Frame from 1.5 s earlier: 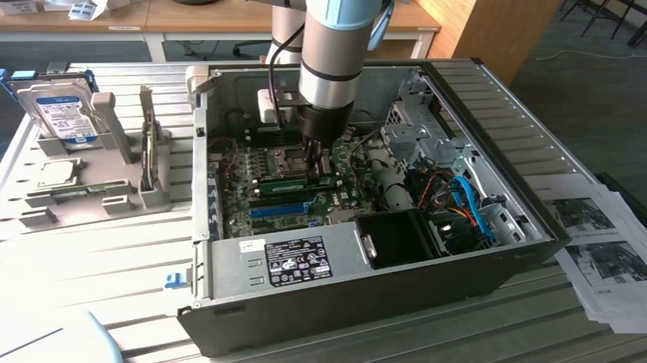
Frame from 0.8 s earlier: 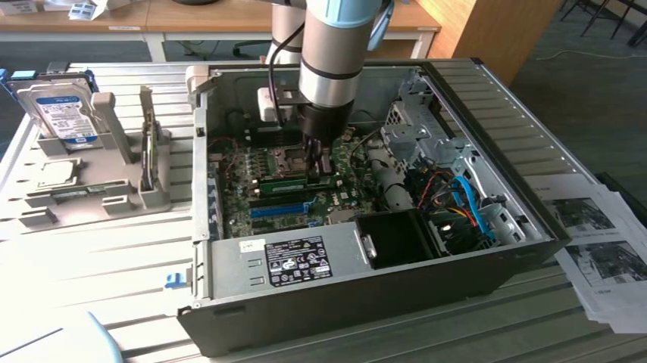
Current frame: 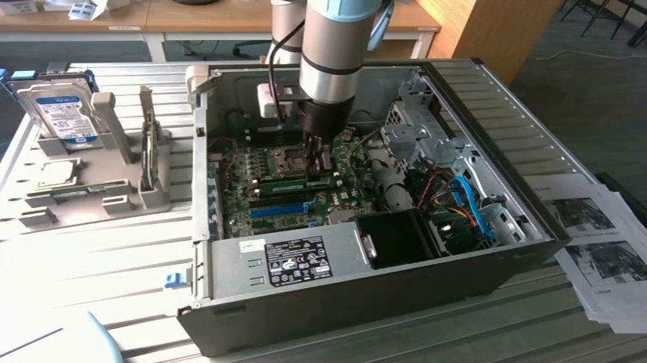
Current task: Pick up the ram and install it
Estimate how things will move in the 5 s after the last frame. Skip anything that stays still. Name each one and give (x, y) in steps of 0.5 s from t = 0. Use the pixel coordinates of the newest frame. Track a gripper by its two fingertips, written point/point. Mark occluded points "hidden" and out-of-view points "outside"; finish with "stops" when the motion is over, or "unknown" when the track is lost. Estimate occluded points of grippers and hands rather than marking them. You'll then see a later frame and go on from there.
black robot gripper: (313, 179)/(312, 174) (314, 178)/(313, 173) (314, 176)/(313, 171) (314, 174)/(313, 169) (315, 172)/(314, 167) (315, 170)/(314, 165) (315, 168)/(314, 163) (316, 166)/(315, 161) (316, 164)/(315, 159) stops

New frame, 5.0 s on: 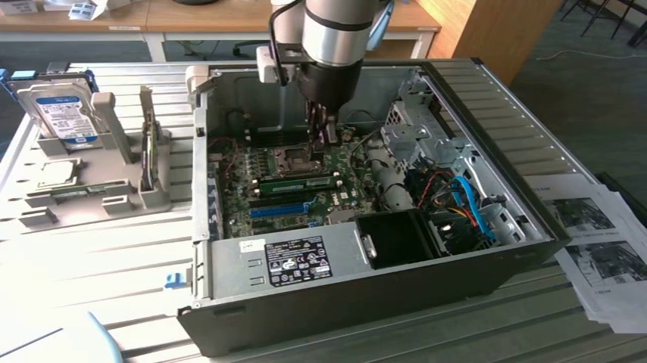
black robot gripper: (316, 159)/(315, 154) (317, 157)/(316, 152) (317, 154)/(316, 149) (318, 152)/(317, 147) (318, 149)/(317, 144) (319, 146)/(318, 141) (319, 144)/(318, 139) (319, 141)/(318, 136) stops

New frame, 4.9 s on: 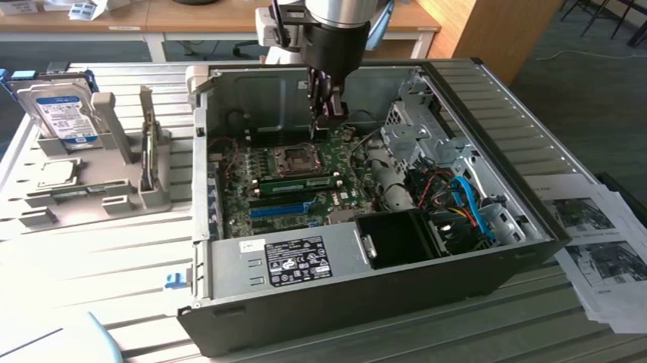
black robot gripper: (320, 137)/(319, 132) (320, 137)/(319, 132) (320, 137)/(319, 132) (320, 137)/(319, 132) (320, 137)/(319, 132) (320, 137)/(319, 132) (323, 137)/(322, 131) (326, 136)/(325, 131) (330, 136)/(329, 131) (335, 135)/(334, 130) (340, 134)/(339, 129)

